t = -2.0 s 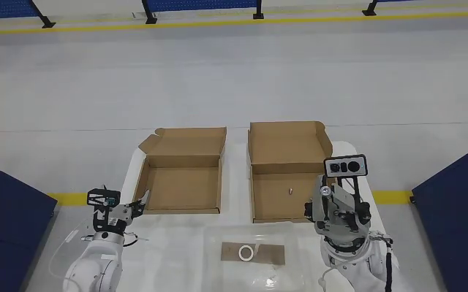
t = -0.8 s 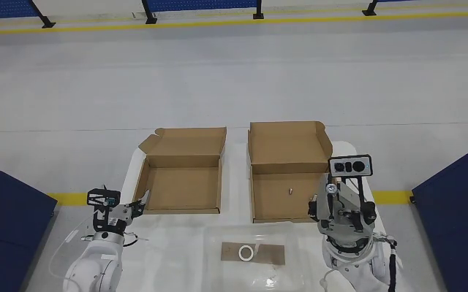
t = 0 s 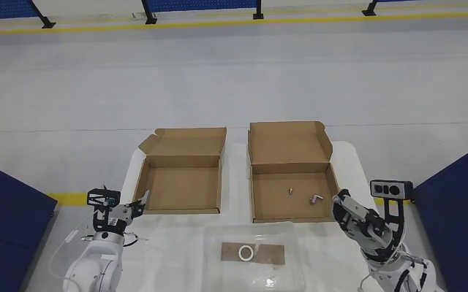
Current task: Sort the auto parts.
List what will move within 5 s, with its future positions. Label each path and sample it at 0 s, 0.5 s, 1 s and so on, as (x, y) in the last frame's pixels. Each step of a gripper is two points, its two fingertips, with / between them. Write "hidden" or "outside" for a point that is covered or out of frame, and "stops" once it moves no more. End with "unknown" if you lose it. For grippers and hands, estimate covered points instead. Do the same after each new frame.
small metal fitting: (336, 199) (330, 196) (325, 196) hidden hidden hidden hidden hidden hidden hidden hidden
robot's right gripper: (340, 197)/(339, 197) (331, 194)/(330, 194) (327, 200)/(327, 199) (312, 197)/(312, 197) (310, 194)/(311, 194) (305, 194)/(306, 194) (306, 195)/(307, 195) (300, 189)/(301, 189) (295, 187)/(296, 187) (293, 188)/(294, 188) (288, 189)/(298, 187)

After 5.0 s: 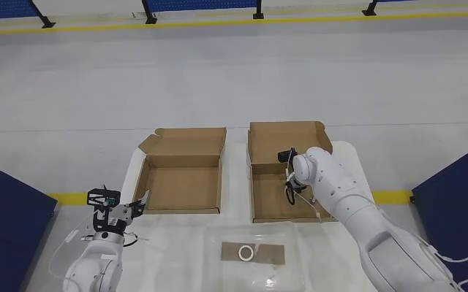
small metal fitting: hidden (275, 195) (271, 197) (272, 196) (276, 194) (282, 196) (286, 202) (285, 199) stops
robot's left gripper: (105, 186)/(152, 191) (105, 186)/(152, 191) (105, 186)/(152, 191) (105, 186)/(152, 191) (105, 186)/(152, 191) (105, 186)/(152, 191) (105, 186)/(152, 191) (105, 186)/(152, 191) (119, 186)/(164, 202) (133, 190)/(174, 214) (163, 207)/(191, 248)
robot's right gripper: (288, 189)/(298, 187) (277, 186)/(309, 179) (277, 195)/(311, 184) (297, 225)/(316, 199) (311, 242)/(314, 210) (311, 242)/(314, 210) (320, 236)/(315, 208) (333, 233)/(317, 208) stops

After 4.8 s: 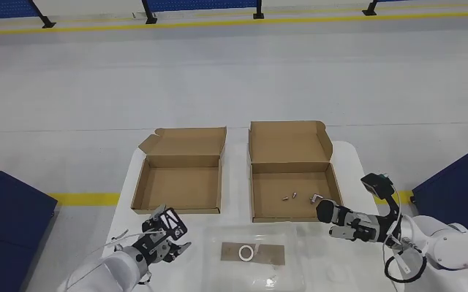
robot's left gripper: (162, 206)/(191, 246) (170, 210)/(196, 254) (209, 233)/(228, 286) (213, 238)/outside (229, 240)/outside (235, 240)/(256, 290) (236, 240)/(255, 290) (238, 233)/(256, 279) (239, 235)/(256, 279) (236, 234)/(251, 279) (237, 234)/(246, 280)

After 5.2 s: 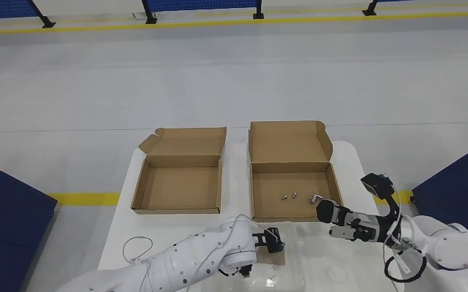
robot's left gripper: (238, 234)/(247, 280) (238, 235)/(240, 282) (240, 233)/(243, 277) (242, 243)/(243, 263) (244, 242)/(246, 262) (244, 242)/(246, 261) (244, 249)/(245, 269) (243, 247)/(245, 262) (243, 249)/(244, 263) (243, 248)/(245, 262) (243, 253)/(243, 259)

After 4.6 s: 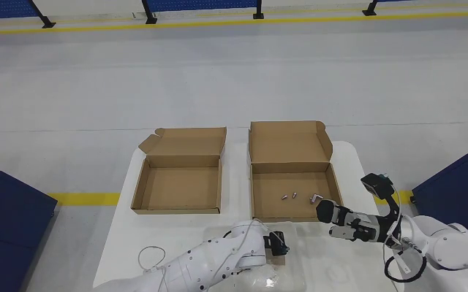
white ring: hidden hidden hidden hidden (270, 262) (272, 253) (279, 249) (283, 243) (272, 226) (259, 216) (247, 210)
robot's left gripper: (243, 248)/(244, 262) (243, 255)/(243, 256) (247, 255)/(247, 256) (250, 259)/(250, 260) (267, 255)/(267, 256) (270, 244)/(270, 245) (279, 242)/(279, 244) (287, 235)/(287, 236) (277, 214)/(277, 216) (266, 212)/(266, 213) (262, 208)/(261, 210)

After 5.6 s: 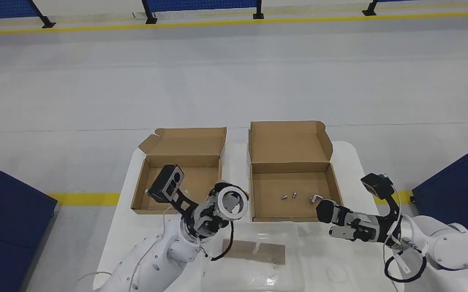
white ring: (233, 203) (233, 203) (222, 210) (199, 214) (179, 203) (174, 185) (195, 195) (165, 187) (157, 189) (174, 200) (174, 200)
robot's left gripper: (238, 191)/(238, 193) (238, 191)/(238, 193) (230, 195)/(229, 197) (203, 197)/(202, 200) (196, 189)/(195, 192) (180, 162)/(178, 164) (204, 176)/(203, 178) (164, 166)/(163, 169) (174, 170)/(173, 173) (185, 179)/(184, 182) (200, 172)/(200, 175)

